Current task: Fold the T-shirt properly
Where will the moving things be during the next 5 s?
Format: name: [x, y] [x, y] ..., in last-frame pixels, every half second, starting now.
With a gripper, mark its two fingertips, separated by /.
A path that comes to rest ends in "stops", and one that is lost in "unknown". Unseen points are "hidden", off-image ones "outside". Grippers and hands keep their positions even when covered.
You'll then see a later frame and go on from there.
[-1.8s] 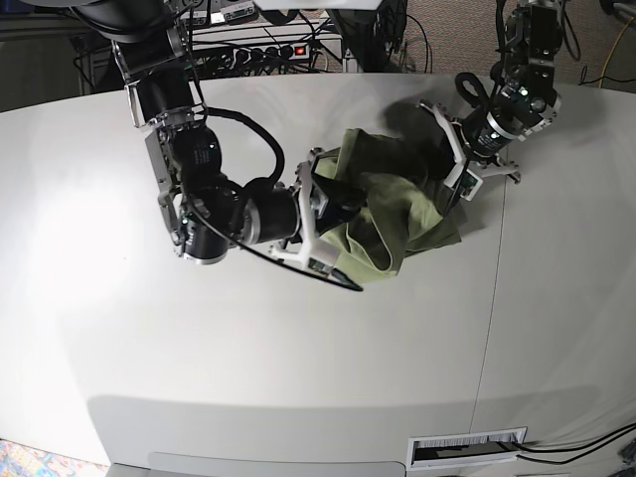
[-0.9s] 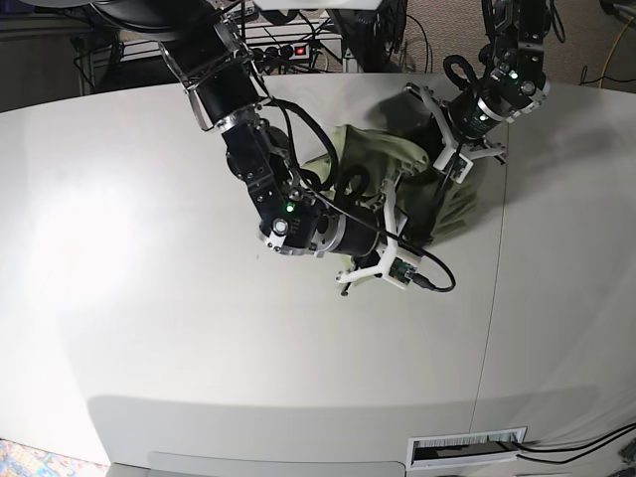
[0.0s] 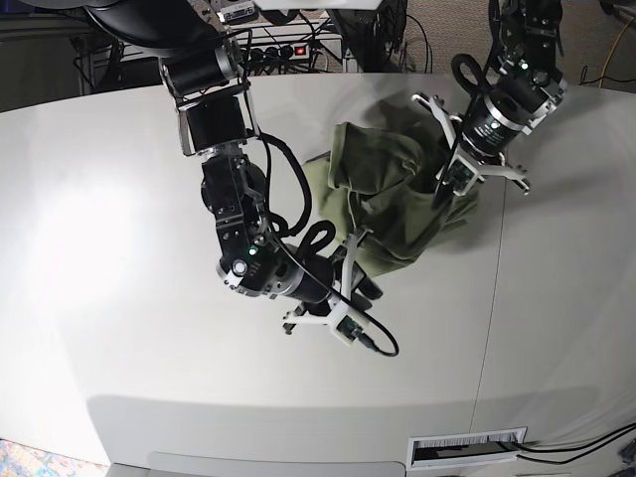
robot's left gripper: [432, 192]/[430, 191] [472, 213]/[468, 210] [487, 265]/[482, 261] [509, 248]/[503, 244] [428, 167]/[409, 154] [385, 141]/[365, 128] [386, 146]/[366, 134] [385, 144]/[365, 134] [377, 147]/[357, 137] [378, 148]/[376, 147] [428, 158]/[425, 158]
robot's right gripper: [369, 284]/[361, 294] [372, 274]/[364, 283] [376, 265]/[368, 274] [365, 251]/[358, 261] [360, 257]/[353, 267] [347, 257]/[339, 266] stops

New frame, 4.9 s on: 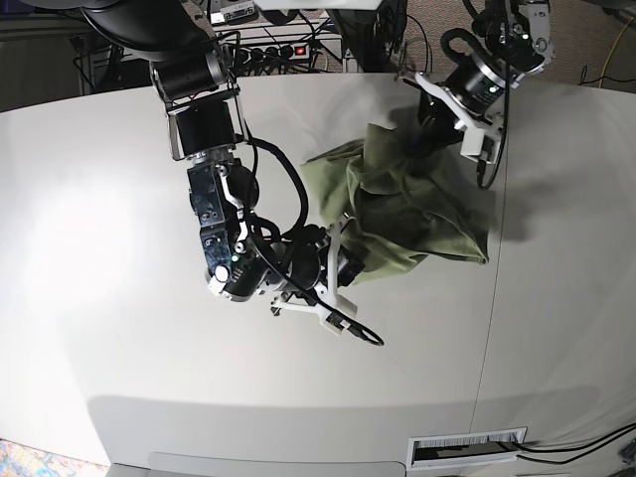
olive green T-shirt: [396, 205] [401, 202] [407, 199] [423, 191] [426, 189] [427, 189] [426, 191] [435, 199] [449, 210] [453, 213] [453, 214]
robot's left gripper: [412, 157]/[409, 156] [467, 148]/[464, 147] [480, 143]/[478, 142] [518, 153]/[512, 151] [489, 167]/[473, 159] [471, 123]/[469, 122] [462, 141]/[461, 141] [486, 201]/[485, 201] [514, 259]/[513, 259] [537, 265]/[536, 265] [458, 209]/[457, 208]
robot's right gripper: [350, 256]/[342, 265] [349, 256]/[342, 265] [347, 270]/[339, 279] [356, 283]/[348, 292] [350, 276]/[349, 276] [363, 287]/[362, 288] [358, 264]/[357, 265] [370, 217]/[370, 217] [380, 195]/[379, 195] [373, 210]/[373, 210] [369, 219]/[369, 220]

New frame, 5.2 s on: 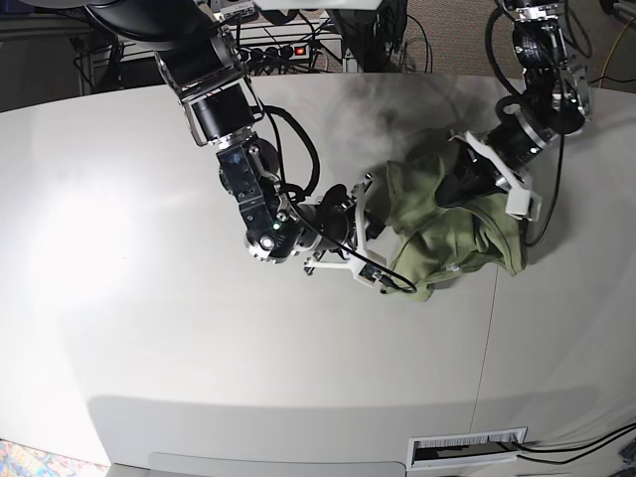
olive green T-shirt: [452, 216] [447, 227] [481, 266] [484, 264] [487, 262] stops
robot's left gripper: [440, 207]/[440, 206] [433, 202]/[432, 202] [468, 245]/[467, 245] [478, 244]/[477, 244] [477, 250]/[476, 250] [489, 238]/[488, 237] [524, 152]/[523, 151] [511, 76]/[510, 76] [510, 10]/[510, 10] outside outside
robot's right gripper: [369, 219]/[369, 220] [327, 261]/[327, 261] [287, 259]/[286, 260] [277, 255]/[276, 256] [276, 255]/[276, 256] [246, 246]/[246, 247] [217, 188]/[217, 188] [189, 109]/[188, 110] outside outside outside

